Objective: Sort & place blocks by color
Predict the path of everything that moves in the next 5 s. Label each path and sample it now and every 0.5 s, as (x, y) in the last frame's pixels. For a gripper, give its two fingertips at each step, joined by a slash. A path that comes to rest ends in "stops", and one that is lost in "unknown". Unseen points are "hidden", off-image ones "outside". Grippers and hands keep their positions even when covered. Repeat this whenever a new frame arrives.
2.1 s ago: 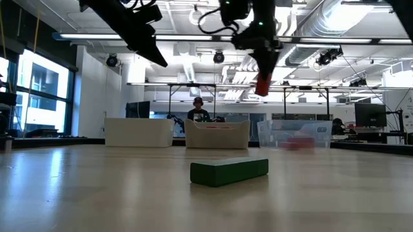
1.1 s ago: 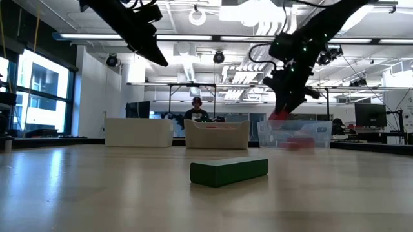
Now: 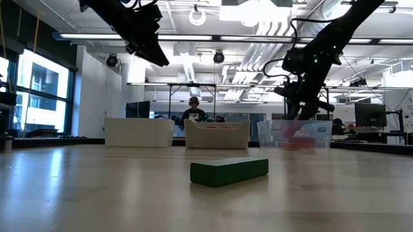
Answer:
robot's left gripper: (163, 64)/(168, 64) (164, 64)/(169, 63) (165, 64)/(170, 62) (164, 65)/(169, 62) (157, 69)/(160, 64) (154, 61)/(155, 52) (142, 51)/(142, 33) (127, 44)/(132, 18) (126, 44)/(135, 18) stops
robot's right gripper: (289, 126)/(296, 128) (289, 126)/(296, 128) (286, 124)/(297, 127) (278, 99)/(288, 105) (266, 75)/(274, 85) (250, 45)/(257, 60) (239, 2)/(243, 24) outside outside outside (227, 5)/(214, 25)

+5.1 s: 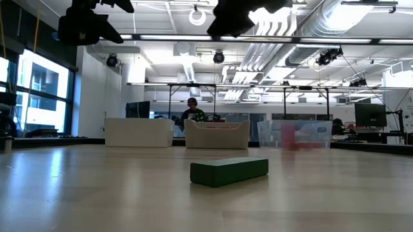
green block: (229, 171) (229, 171) (229, 171) (228, 171) (220, 169) (161, 101) (157, 68) (149, 44) (150, 43) (151, 44) (149, 53)
robot's left gripper: (128, 45)/(137, 20) (128, 45)/(137, 20) (127, 45)/(137, 20) (127, 45)/(137, 20) (130, 49)/(142, 24) (141, 58)/(153, 36) (144, 57)/(154, 34) (145, 55)/(154, 32) (144, 52)/(151, 33) (148, 47)/(150, 42) (147, 52)/(148, 49)
robot's right gripper: (228, 14)/(212, 33) (245, 88)/(218, 93) (257, 148)/(226, 145) (265, 176)/(236, 171) (254, 173)/(243, 171) (191, 112)/(187, 111) (177, 75)/(176, 75) (165, 51)/(166, 51) stops

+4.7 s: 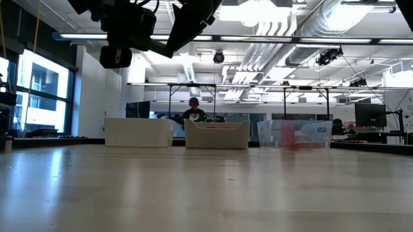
green block: (151, 44) (148, 58) (146, 72) hidden hidden hidden hidden hidden hidden hidden hidden
robot's left gripper: (149, 49)/(149, 46) (147, 53)/(147, 50) (142, 75)/(143, 73) (137, 88)/(138, 88) (132, 103)/(133, 103) (132, 123)/(134, 123) (130, 126)/(134, 126) (142, 100)/(147, 97) (146, 72)/(150, 67) (124, 60)/(124, 51) (112, 56)/(110, 47)
robot's right gripper: (168, 54)/(169, 53) (165, 53)/(169, 53) (176, 60)/(183, 57) (182, 68)/(190, 64) (185, 71)/(193, 68) (189, 75)/(196, 72) (190, 76)/(198, 73) (188, 76)/(196, 73) (185, 74)/(194, 72) (178, 68)/(187, 68) (166, 31)/(176, 34)

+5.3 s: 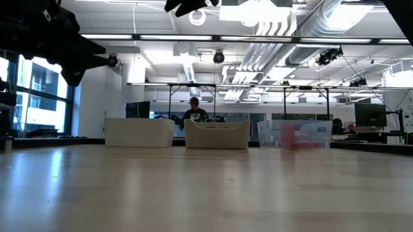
robot's left gripper: (111, 62)/(109, 53) (113, 73)/(110, 64) stops
robot's right gripper: (167, 13)/(176, 18) (189, 17)/(197, 22) outside outside/(288, 1) (316, 14)/(315, 27) (325, 42)/(322, 54) (325, 57)/(319, 70) (321, 57)/(315, 71) stops

